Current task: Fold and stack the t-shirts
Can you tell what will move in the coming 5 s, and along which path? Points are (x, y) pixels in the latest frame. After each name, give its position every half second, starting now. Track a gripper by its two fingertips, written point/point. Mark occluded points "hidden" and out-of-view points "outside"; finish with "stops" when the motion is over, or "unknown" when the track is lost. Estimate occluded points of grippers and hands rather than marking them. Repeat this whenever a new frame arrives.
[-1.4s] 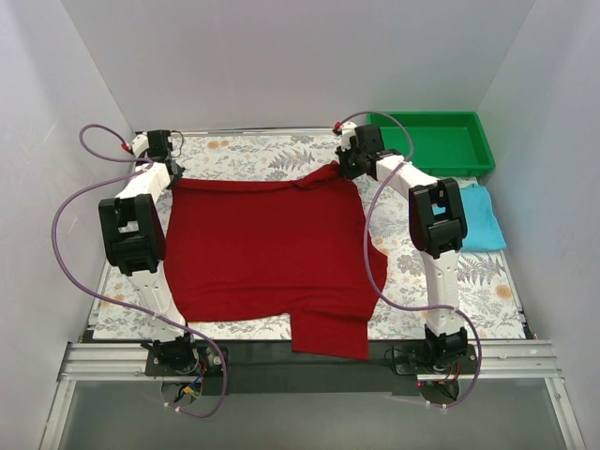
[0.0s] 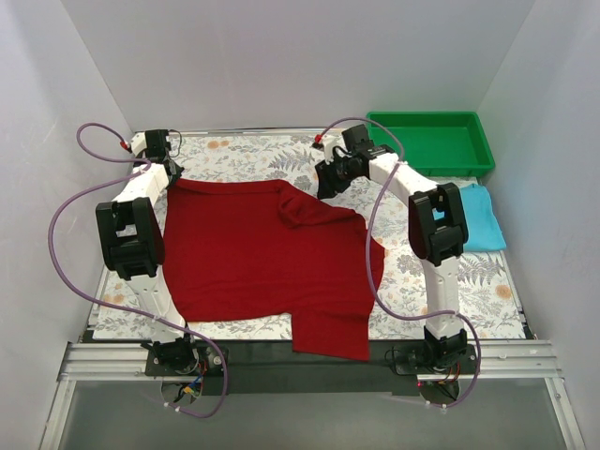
robot's right gripper: (317, 198)/(324, 192) (305, 215)/(309, 209) (304, 220)/(308, 214) (301, 222)/(304, 216) (302, 220)/(303, 219) (331, 191)/(332, 190) (348, 163)/(349, 162) (350, 164)/(360, 158) (343, 156)/(352, 153) (341, 164)/(349, 162) (338, 163)/(342, 162)

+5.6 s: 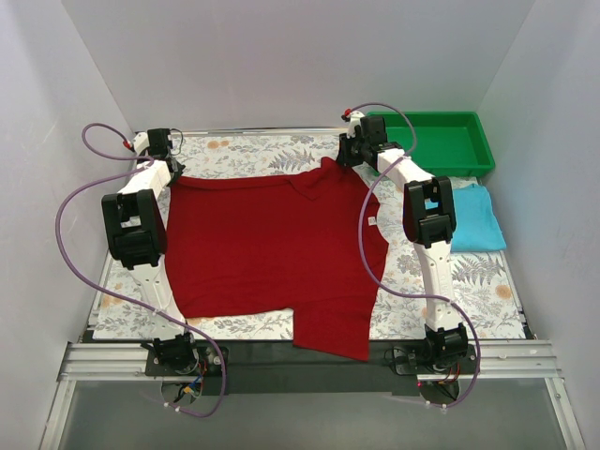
red t-shirt: (277, 249) (277, 249) (277, 249) (277, 251) (277, 253) (277, 257) (277, 261) stops
robot's left gripper: (172, 178)/(174, 177) (173, 178)/(174, 176) (172, 180)/(173, 178) (169, 183)/(171, 181) (171, 188)/(173, 186) (169, 190)/(171, 188) (171, 213)/(172, 211) (169, 229)/(170, 227) (159, 238)/(169, 222) (165, 225)/(175, 211) (176, 230)/(184, 220)
robot's right gripper: (336, 162)/(341, 160) (337, 164)/(342, 162) (342, 162)/(343, 162) (350, 150)/(352, 150) (355, 172)/(357, 173) (359, 183)/(361, 183) (365, 204)/(367, 205) (364, 228)/(372, 229) (359, 204)/(369, 205) (358, 197)/(366, 198) (359, 195)/(366, 196)

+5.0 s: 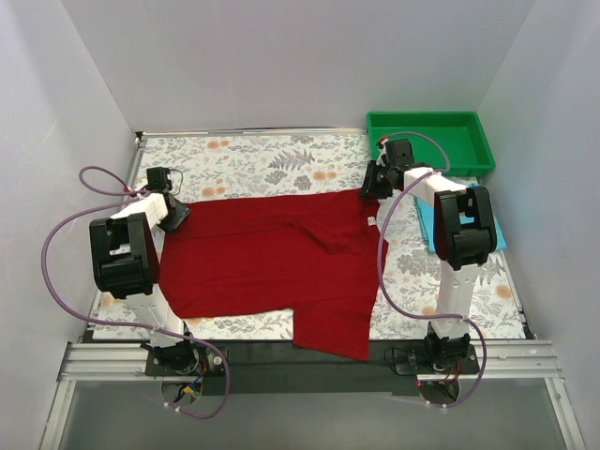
robot's left gripper: (176, 230)/(184, 220) (175, 229)/(183, 219) (175, 228)/(185, 215) (181, 218)/(201, 198) (206, 250)/(232, 236) (206, 254)/(232, 241) stops
robot's right gripper: (359, 195)/(366, 196) (363, 195)/(365, 195) (371, 192)/(374, 193) (337, 186)/(348, 183) (325, 239)/(332, 234) (324, 247)/(329, 242) (338, 224)/(340, 223) (333, 219)/(338, 215) (307, 239)/(312, 233) (313, 237)/(318, 231) (316, 236)/(319, 231)

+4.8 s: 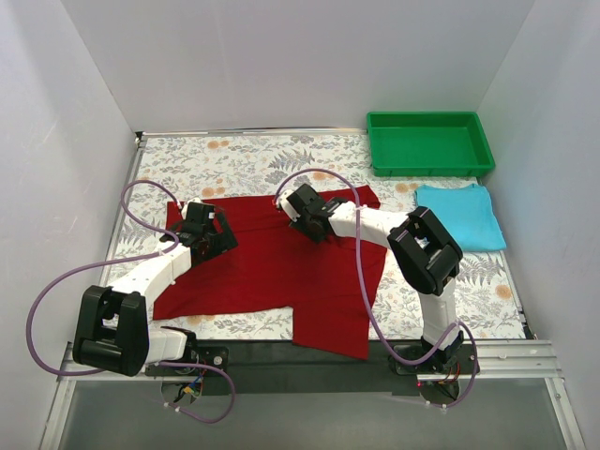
robot's left gripper: (206, 257)/(232, 244) (207, 257)/(232, 245) (207, 258)/(233, 245) (208, 259)/(234, 246) (229, 245)/(254, 232) (277, 240)/(295, 233) (290, 244)/(300, 241) (292, 244)/(298, 242) (290, 244)/(293, 243) (289, 242)/(296, 240) (297, 249)/(303, 247)
robot's right gripper: (315, 236)/(319, 230) (318, 234)/(319, 232) (310, 238)/(311, 237) (300, 244)/(301, 242) (314, 239)/(325, 234) (356, 248)/(364, 247) (356, 243)/(362, 243) (356, 246)/(357, 246) (358, 252)/(359, 252) stops

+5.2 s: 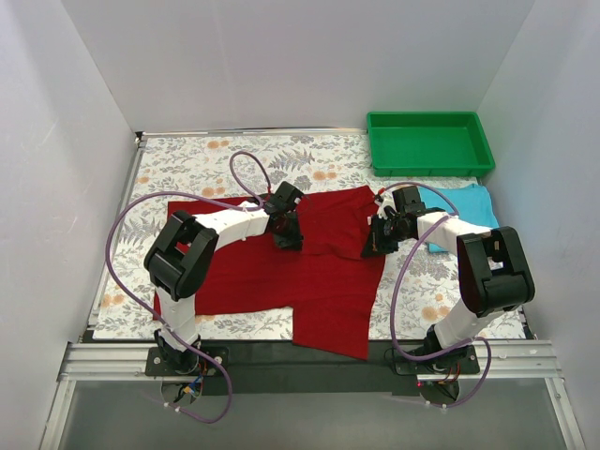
robot's left gripper: (297, 250)/(303, 248) (295, 250)/(298, 249) (293, 251)/(296, 250) (264, 219)/(282, 213) (198, 211)/(209, 202) (188, 211)/(197, 201) (182, 210)/(198, 193) (170, 267)/(183, 251) (175, 298)/(185, 280) (174, 297)/(180, 285) (177, 290)/(180, 287)
robot's right gripper: (361, 254)/(363, 254) (361, 254)/(363, 254) (361, 256)/(364, 257) (366, 200)/(372, 201) (358, 195)/(363, 197) (373, 193)/(378, 195) (376, 193)/(386, 197) (365, 243)/(382, 244) (366, 259)/(383, 259) (368, 264)/(385, 263) (375, 283)/(387, 283)

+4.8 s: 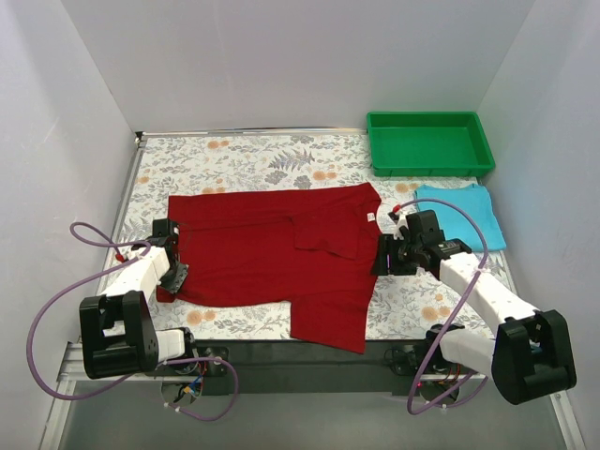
red t-shirt: (277, 256) (277, 256) (278, 256) (278, 256) (279, 254) (279, 240) (279, 236) (279, 233) stops
robot's left gripper: (177, 291)/(179, 287) (181, 287)/(183, 283) (184, 284)/(186, 280) (184, 283)/(186, 280) (182, 280)/(184, 277) (178, 261)/(180, 258) (179, 250)/(181, 247) (178, 249)/(181, 244) (172, 241)/(186, 224) (164, 265)/(180, 237) (170, 268)/(181, 247)
robot's right gripper: (372, 271)/(387, 271) (368, 303)/(379, 303) (358, 310)/(369, 310) (357, 308)/(366, 309) (362, 297)/(363, 297) (363, 259)/(364, 259) (361, 237)/(363, 237) (362, 237)/(364, 237) (359, 236)/(369, 235) (354, 245)/(373, 243) (353, 253)/(373, 251)

